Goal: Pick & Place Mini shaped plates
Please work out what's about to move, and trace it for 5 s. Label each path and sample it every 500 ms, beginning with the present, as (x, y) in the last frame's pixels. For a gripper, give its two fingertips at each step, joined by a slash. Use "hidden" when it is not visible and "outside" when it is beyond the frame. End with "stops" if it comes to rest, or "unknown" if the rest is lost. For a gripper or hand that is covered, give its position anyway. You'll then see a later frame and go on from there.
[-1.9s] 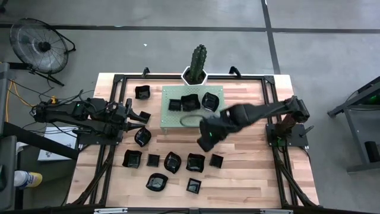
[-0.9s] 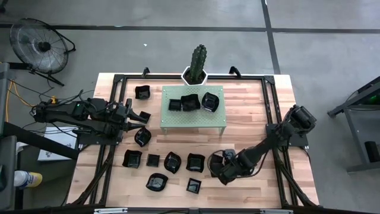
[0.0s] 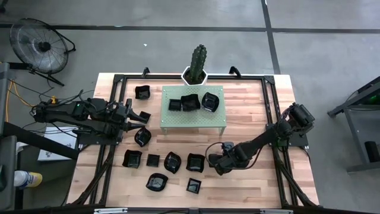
small black square plate: (215, 160) (215, 160) (214, 160) (214, 160) (214, 161) (216, 160) (212, 152) (200, 133) (195, 117) (193, 111) (193, 110)
robot's left gripper: (146, 121)/(145, 126) (146, 121)/(145, 126) (146, 121)/(145, 126) (146, 121)/(145, 126) (146, 121)/(145, 126) (146, 121)/(145, 126) (146, 121)/(145, 126) (149, 121)/(149, 125) (164, 114)/(164, 118) (177, 112)/(178, 117) (180, 106)/(181, 111)
robot's right gripper: (219, 164)/(223, 164) (219, 164)/(223, 164) (219, 163)/(222, 164) (219, 164)/(223, 164) (221, 164)/(221, 164) (221, 163)/(221, 163) (219, 156)/(219, 156) (204, 133)/(204, 133) (200, 116)/(200, 116) (198, 113)/(198, 113) (198, 110)/(198, 110)

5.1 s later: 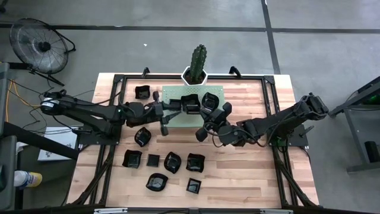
small black square plate: (193, 109) (190, 106) (188, 105) (187, 105) (186, 103) (185, 104) (184, 104) (182, 103) (173, 102) stops
robot's left gripper: (180, 106)/(181, 111) (179, 106)/(181, 110) (179, 104)/(181, 109) (179, 103)/(181, 107) (179, 102)/(181, 106) (180, 103)/(180, 104) (180, 103)/(180, 103) (180, 103)/(180, 103) (166, 101)/(166, 101) (164, 105)/(164, 105) (163, 107)/(163, 107)
robot's right gripper: (198, 110)/(198, 110) (196, 107)/(196, 107) (193, 105)/(193, 105) (192, 103)/(192, 103) (191, 103)/(191, 103) (191, 103)/(191, 103) (189, 105)/(189, 105) (186, 109)/(190, 104) (195, 103)/(200, 96) (202, 99)/(208, 93) (202, 104)/(208, 97)

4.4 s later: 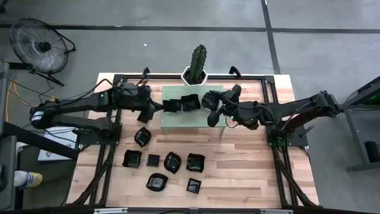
robot's left gripper: (165, 107)/(165, 107) (162, 106)/(162, 106) (166, 103)/(166, 103) (169, 99)/(169, 99) (166, 102)/(166, 102) (166, 103)/(166, 103) (168, 104)/(168, 104) stops
robot's right gripper: (203, 98)/(208, 92) (202, 103)/(208, 97) (203, 106)/(208, 100) (204, 108)/(209, 101) stops

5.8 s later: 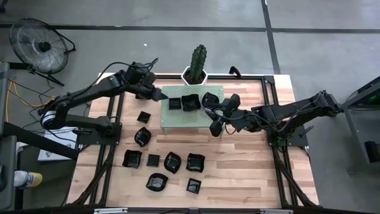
black wavy square dish: (195, 163) (195, 163) (195, 163) (195, 163) (195, 163) (195, 163) (195, 163) (195, 163) (195, 164) (192, 164) (189, 155)
robot's left gripper: (166, 97)/(168, 97) (161, 98)/(162, 101) (161, 116)/(161, 120) (150, 123)/(149, 127) (142, 126)/(141, 130) (136, 127)/(134, 131) stops
robot's right gripper: (205, 112)/(210, 106) (211, 129)/(215, 124) (214, 147)/(220, 145) (205, 171)/(211, 170) (199, 165)/(205, 165) (200, 164)/(206, 163) (199, 164)/(205, 163) (200, 164)/(203, 164) (201, 165)/(201, 165) (198, 163)/(198, 163) (196, 160)/(196, 160)

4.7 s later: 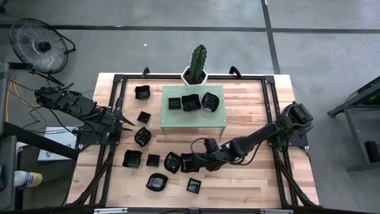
black wavy square dish: (190, 163) (188, 151) (186, 138) (185, 123) (187, 109) (190, 101) (191, 99) (190, 100) (189, 101) stops
robot's right gripper: (197, 163)/(197, 163) (197, 156)/(197, 156) (195, 138)/(195, 138) (193, 120)/(193, 120) (194, 105)/(194, 105) (198, 98)/(198, 98) (198, 98)/(198, 98) (196, 98)/(196, 98) stops

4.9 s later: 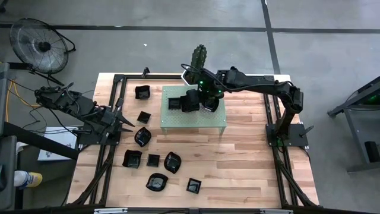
robot's right gripper: (195, 101)/(197, 100) (200, 99)/(204, 98) (204, 116)/(208, 113) (205, 140)/(209, 136) (203, 165)/(206, 161) (207, 190)/(213, 189) (200, 199)/(205, 198) (198, 189)/(203, 189) (198, 190)/(203, 189) (197, 188)/(199, 188) (198, 187)/(199, 187)

